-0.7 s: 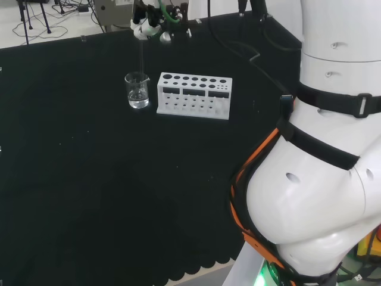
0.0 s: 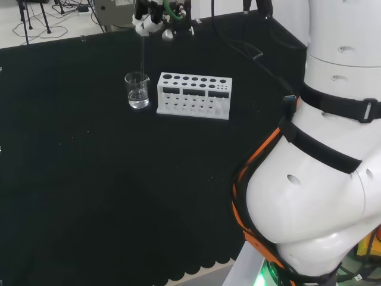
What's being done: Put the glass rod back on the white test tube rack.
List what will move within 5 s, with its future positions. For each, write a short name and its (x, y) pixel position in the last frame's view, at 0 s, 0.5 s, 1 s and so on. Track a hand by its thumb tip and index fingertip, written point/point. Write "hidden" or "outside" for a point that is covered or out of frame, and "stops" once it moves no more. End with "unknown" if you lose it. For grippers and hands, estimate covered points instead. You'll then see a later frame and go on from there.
glass rod: (143, 52) (156, 41) (168, 30) (174, 32) (177, 37) (179, 41) (179, 44) (180, 46) (179, 47) (179, 49) (177, 53)
robot hand: (142, 30)/(137, 22) (156, 19)/(151, 12) (169, 8)/(166, 2) (175, 10)/(171, 3) (179, 16)/(175, 7) (181, 20)/(176, 10) (181, 22)/(177, 13) (181, 25)/(177, 15) (180, 26)/(176, 17) (179, 28)/(175, 19) (178, 33)/(173, 23)

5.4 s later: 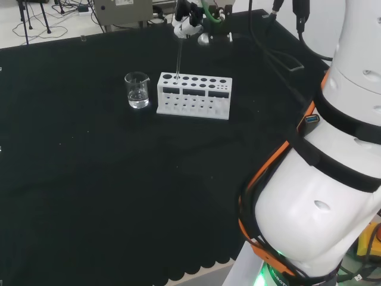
glass rod: (179, 54) (179, 60) (177, 63) (175, 65) (173, 67) (173, 68) (175, 67) (175, 66) (174, 66) stops
robot hand: (180, 33)/(176, 23) (181, 40)/(177, 30) (178, 43)/(173, 34) (174, 45)/(169, 36) (170, 47)/(165, 39) (169, 48)/(164, 40) (171, 47)/(167, 39) (172, 45)/(168, 37) (172, 46)/(168, 36) (173, 51)/(168, 36) (174, 49)/(167, 26)

